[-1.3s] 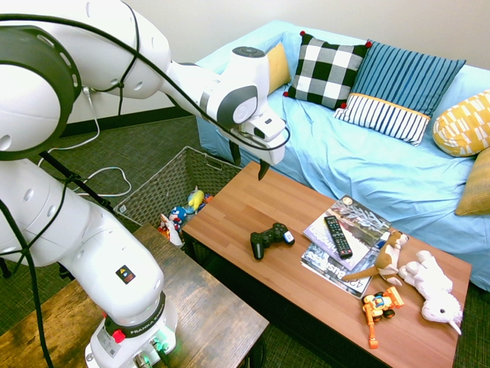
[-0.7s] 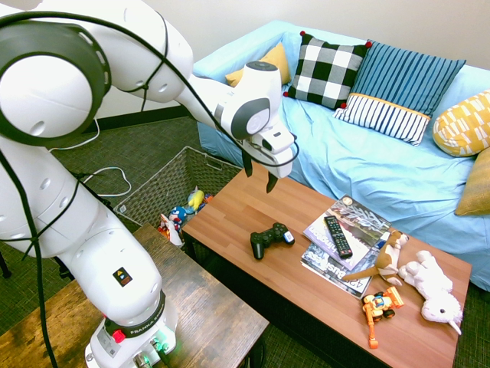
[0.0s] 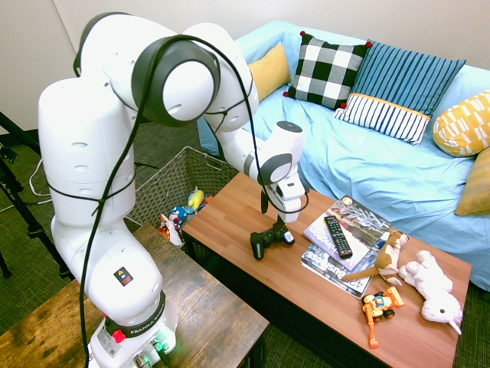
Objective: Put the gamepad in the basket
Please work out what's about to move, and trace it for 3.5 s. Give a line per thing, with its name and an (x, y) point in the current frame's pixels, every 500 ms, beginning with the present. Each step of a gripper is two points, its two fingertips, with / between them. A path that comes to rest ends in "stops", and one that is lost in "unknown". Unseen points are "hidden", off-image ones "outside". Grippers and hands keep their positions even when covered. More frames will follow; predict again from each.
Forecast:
black gamepad: (272, 239) (272, 239) (272, 239) (270, 238) (269, 211) (238, 155) (194, 134) (187, 155)
gripper: (277, 229)/(266, 212) (276, 234)/(266, 218) (274, 242)/(266, 225) (273, 241)/(266, 227) (275, 224)/(268, 213) (246, 154)/(236, 147) (196, 132)/(187, 127) (191, 157)/(183, 153)

